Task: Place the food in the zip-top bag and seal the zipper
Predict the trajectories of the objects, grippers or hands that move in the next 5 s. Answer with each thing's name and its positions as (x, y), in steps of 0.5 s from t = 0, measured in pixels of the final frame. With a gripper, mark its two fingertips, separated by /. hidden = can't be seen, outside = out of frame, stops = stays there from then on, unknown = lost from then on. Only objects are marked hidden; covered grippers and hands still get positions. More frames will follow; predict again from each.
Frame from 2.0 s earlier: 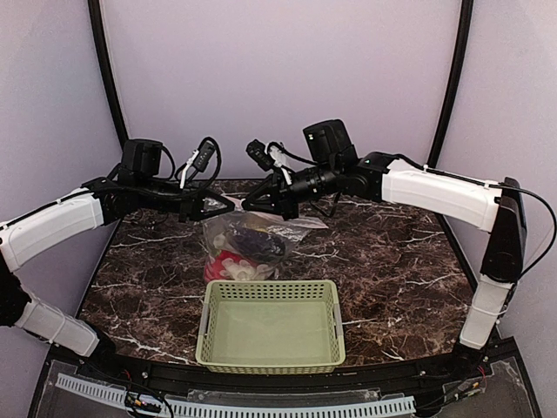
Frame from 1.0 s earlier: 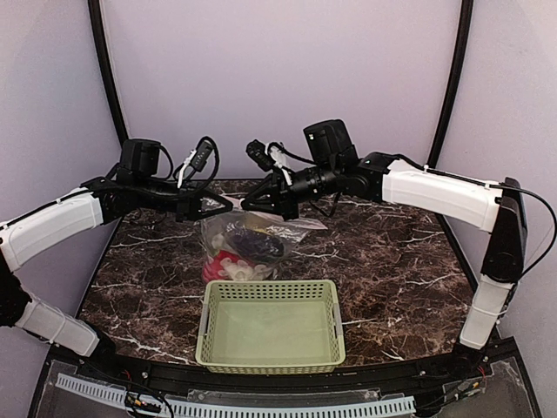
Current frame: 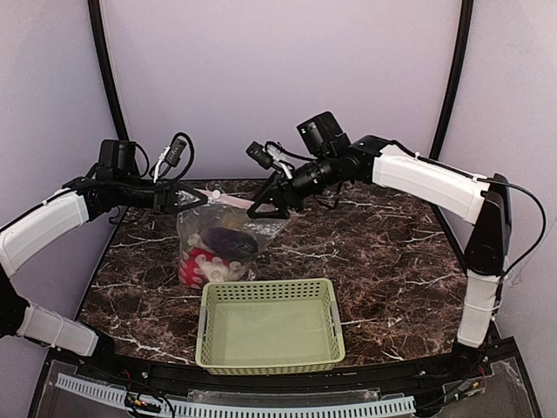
clear zip-top bag with pink zipper: (226, 239) (234, 239) (242, 239) (245, 240) (245, 240) (246, 240) (248, 240) (248, 240) (250, 241) (262, 237) (262, 239)
robot's left gripper: (206, 200)/(206, 200) (204, 200)/(205, 203) (224, 176)/(225, 184) (232, 193)/(233, 195) (232, 198)/(232, 199) (231, 196)/(231, 198) (229, 197)/(229, 198) (228, 196)/(227, 198) (227, 201)/(226, 203) (220, 201)/(220, 208) (241, 198)/(241, 202)
robot's right gripper: (249, 216)/(254, 203) (240, 214)/(240, 214) (251, 212)/(251, 212) (252, 213)/(252, 213) (255, 215)/(255, 215) (257, 212)/(257, 212) (257, 211)/(257, 211) (256, 210)/(256, 210) (257, 215)/(257, 215) (273, 216)/(273, 216) (273, 218)/(273, 218)

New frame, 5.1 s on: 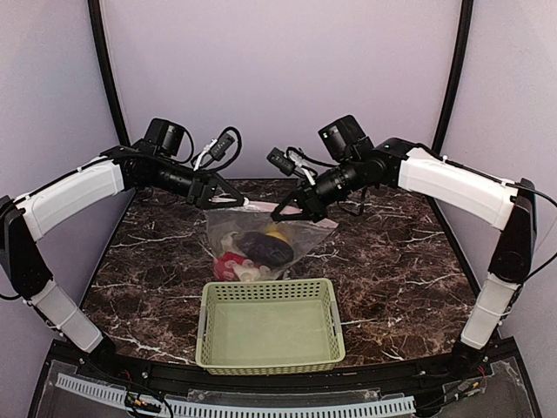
robot's left gripper: (242, 199)/(242, 202) (246, 199)/(245, 201) (248, 203)/(248, 203) (248, 207)/(248, 208) (245, 203)/(245, 204) (240, 200)/(240, 201) (238, 204)/(238, 205) (238, 209)/(238, 210) (240, 210)/(240, 211) (240, 210)/(240, 211) (237, 206)/(237, 207)
robot's right gripper: (273, 218)/(273, 218) (273, 218)/(273, 218) (274, 218)/(274, 218) (277, 220)/(277, 220) (277, 215)/(277, 215) (274, 212)/(274, 212) (275, 218)/(275, 216) (260, 215)/(263, 202) (246, 219)/(247, 213) (243, 215)/(243, 215) (245, 211)/(245, 211)

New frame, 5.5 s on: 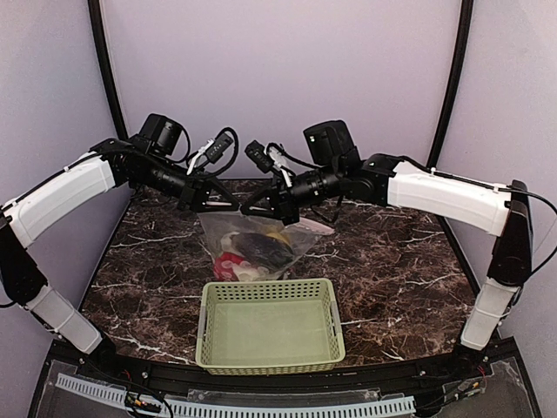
clear zip-top bag with pink zipper: (259, 242) (258, 241) (259, 241) (269, 240) (274, 241) (274, 242) (274, 242) (274, 242) (275, 242) (275, 241) (269, 239)
robot's left gripper: (236, 205)/(236, 206) (234, 203)/(234, 205) (233, 202)/(233, 203) (230, 200)/(229, 205) (224, 200)/(225, 207) (247, 211)/(246, 212) (247, 212)/(247, 212) (247, 212)/(247, 212) (247, 211)/(247, 211) (245, 206)/(245, 206) (233, 201)/(233, 201)
robot's right gripper: (245, 210)/(245, 210) (245, 208)/(245, 208) (247, 209)/(247, 209) (256, 213)/(256, 213) (269, 213)/(269, 213) (268, 214)/(268, 214) (259, 213)/(261, 204) (255, 214)/(255, 212) (258, 213)/(258, 212) (265, 210)/(265, 209) (278, 210)/(279, 209)

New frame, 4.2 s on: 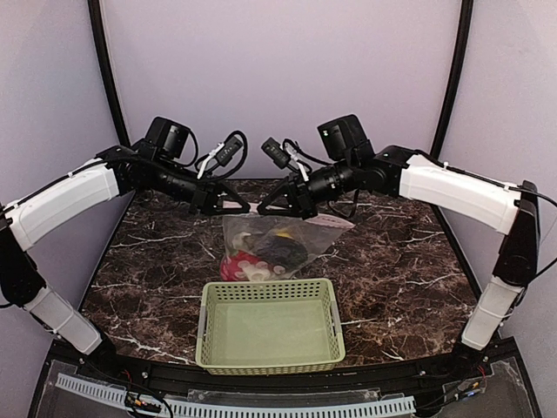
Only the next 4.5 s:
clear zip-top bag with pink zipper: (275, 241) (274, 240) (266, 238) (259, 236) (252, 233) (248, 233) (251, 238) stops
robot's left gripper: (247, 208)/(247, 208) (242, 206)/(242, 206) (229, 199)/(229, 199) (221, 193)/(221, 193) (212, 188)/(212, 188) (209, 187)/(209, 188) (196, 176)/(205, 186) (168, 174)/(187, 176) (115, 203)/(145, 202) (86, 219)/(120, 217)
robot's right gripper: (261, 211)/(261, 210) (270, 211)/(270, 210) (282, 210)/(283, 209) (290, 211)/(291, 210) (302, 212)/(303, 210) (309, 212)/(310, 210) (311, 222)/(322, 206) (334, 188)/(356, 182) (389, 209)/(416, 214) (418, 206)/(447, 208)

